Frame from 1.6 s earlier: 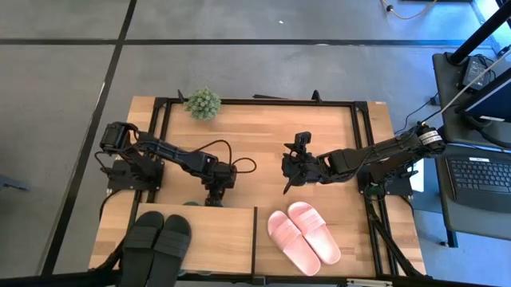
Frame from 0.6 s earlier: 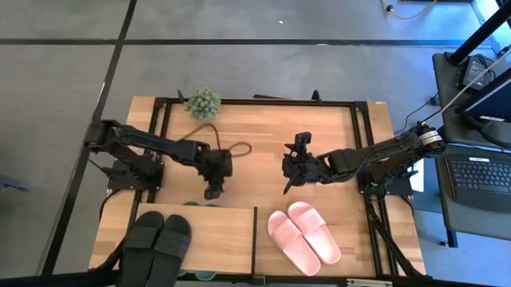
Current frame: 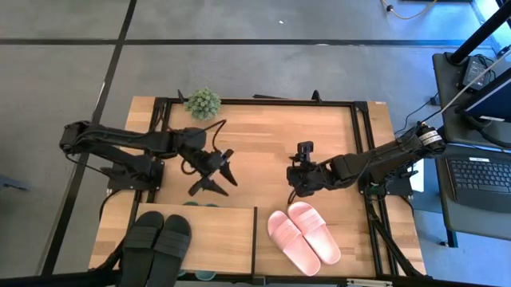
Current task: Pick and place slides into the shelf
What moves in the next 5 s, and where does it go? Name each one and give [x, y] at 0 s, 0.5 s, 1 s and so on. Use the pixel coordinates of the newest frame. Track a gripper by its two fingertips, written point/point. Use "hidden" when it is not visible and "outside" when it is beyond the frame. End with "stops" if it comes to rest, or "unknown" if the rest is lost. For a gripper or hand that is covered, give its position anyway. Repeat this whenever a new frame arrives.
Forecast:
pink slide sandal: [293, 243] [293, 243] [293, 243] [293, 243] [293, 243] [293, 243] [293, 243] [292, 241] [289, 237] [287, 224] [283, 203]
robot's left gripper: [237, 186]/[229, 195] [231, 205]/[221, 214] [230, 205]/[219, 214] [235, 196]/[227, 205] [235, 196]/[227, 205] [235, 196]/[227, 205] [235, 196]/[227, 205] [235, 197]/[227, 206] [235, 197]/[227, 206] [235, 197]/[227, 206] [241, 183]/[237, 189]
robot's right gripper: [290, 168]/[290, 158] [288, 201]/[286, 192] [285, 222]/[281, 213] [295, 244]/[290, 236] [294, 253]/[292, 243] [298, 255]/[295, 246] [297, 248]/[292, 240] [293, 233]/[290, 226] [288, 225]/[288, 225] [296, 212]/[296, 212] [285, 194]/[285, 194]

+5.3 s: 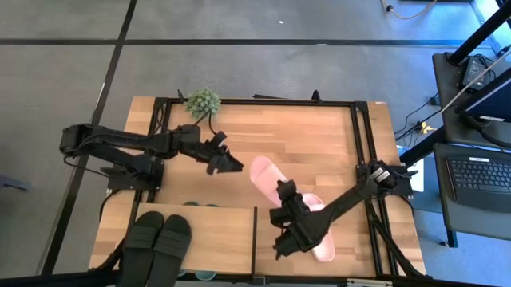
pink slide sandal: [276, 188] [275, 180] [272, 180] [270, 179] [267, 179] [265, 178] [263, 178] [258, 180] [250, 186] [222, 210] [205, 233]
robot's left gripper: [243, 167]/[242, 171] [242, 156]/[243, 159] [243, 155]/[243, 158] [243, 155]/[243, 158] [243, 154]/[243, 158] [243, 155]/[243, 159] [241, 162]/[241, 164] [241, 163]/[241, 164] [240, 160]/[240, 161] [216, 176]/[215, 177] [205, 202]/[204, 202]
robot's right gripper: [280, 182]/[280, 182] [280, 173]/[280, 173] [280, 173]/[280, 173] [271, 172]/[271, 172] [270, 171]/[270, 171] [263, 172]/[263, 172] [261, 172]/[261, 172] [260, 175]/[259, 173] [270, 179]/[271, 173] [284, 193]/[284, 186] [282, 185]/[283, 178]

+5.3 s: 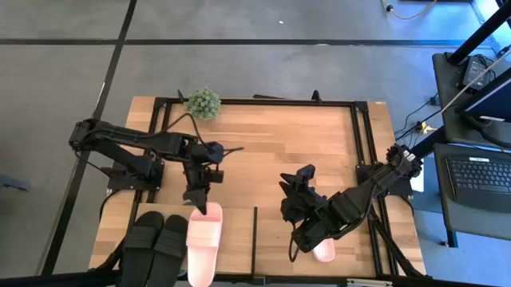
robot's left gripper: [206, 213]/[206, 213] [208, 215]/[207, 216] [207, 213]/[207, 215] [210, 210]/[210, 212] [210, 206]/[210, 212] [217, 192]/[215, 198] [229, 193]/[225, 204] [233, 209]/[227, 221] [237, 213]/[233, 227] [234, 224]/[229, 238] [231, 223]/[226, 237]
robot's right gripper: [281, 183]/[282, 175] [281, 185]/[282, 177] [281, 184]/[282, 177] [281, 186]/[282, 178] [281, 186]/[282, 178] [282, 189]/[282, 181] [282, 188]/[283, 180] [282, 188]/[283, 180] [282, 189]/[283, 181] [286, 191]/[287, 183] [286, 191]/[287, 183]

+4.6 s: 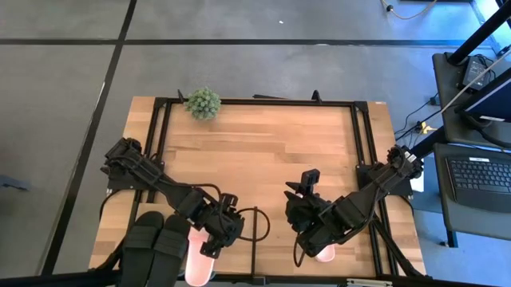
robot's left gripper: [234, 224]/[229, 238] [229, 223]/[225, 236] [220, 220]/[217, 234] [218, 221]/[215, 235] [217, 221]/[215, 235] [220, 222]/[218, 236] [225, 222]/[222, 235] [233, 216]/[230, 229] [249, 183]/[244, 198] [237, 156]/[231, 170] [226, 159]/[219, 171]
robot's right gripper: [286, 191]/[287, 183] [286, 191]/[287, 183] [286, 191]/[287, 183] [286, 191]/[287, 183] [285, 191]/[287, 183] [285, 191]/[287, 183] [285, 191]/[287, 183] [286, 191]/[287, 183] [287, 195]/[289, 187] [294, 196]/[296, 188] [307, 209]/[307, 201]

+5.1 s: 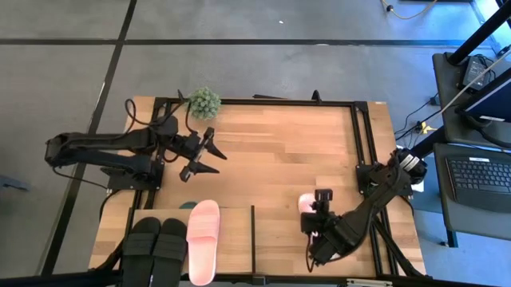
pink slide sandal: [317, 227] [317, 227] [318, 227] [318, 223] [317, 224] [316, 224] [316, 219] [322, 199] [296, 178] [282, 174] [278, 173]
robot's left gripper: [226, 160]/[220, 172] [225, 165]/[218, 177] [225, 165]/[218, 178] [226, 165]/[219, 177] [226, 165]/[219, 177] [226, 165]/[219, 177] [226, 165]/[219, 177] [229, 149]/[224, 158] [241, 145]/[242, 148] [254, 147]/[254, 150] [256, 155]/[256, 158]
robot's right gripper: [311, 214]/[311, 206] [318, 235]/[317, 227] [323, 225]/[322, 217] [319, 217]/[320, 210] [316, 221]/[317, 213] [313, 217]/[313, 210] [311, 210]/[311, 209] [321, 185]/[321, 185] [293, 166]/[293, 166] [278, 164]/[278, 163] [275, 161]/[275, 161]

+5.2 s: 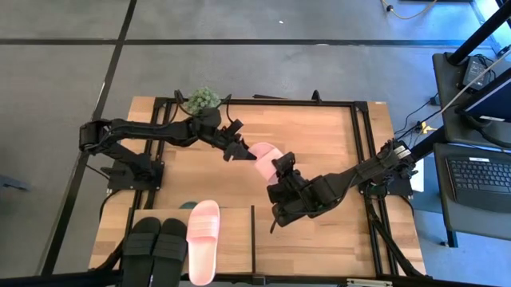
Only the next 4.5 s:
pink slide sandal: [277, 172] [275, 174] [273, 171] [267, 170] [257, 187] [245, 213] [234, 234] stops
robot's left gripper: [257, 155]/[257, 159] [257, 156]/[257, 157] [256, 153]/[255, 154] [252, 149]/[252, 149] [234, 155]/[233, 155] [231, 187]/[230, 188] [230, 203]/[229, 203] [232, 208]/[232, 208] [235, 206]/[234, 207] [236, 204]/[235, 205]
robot's right gripper: [274, 161]/[274, 161] [272, 163]/[272, 161] [270, 166]/[271, 162] [273, 180]/[274, 166] [287, 201]/[292, 182] [291, 197]/[298, 178] stops

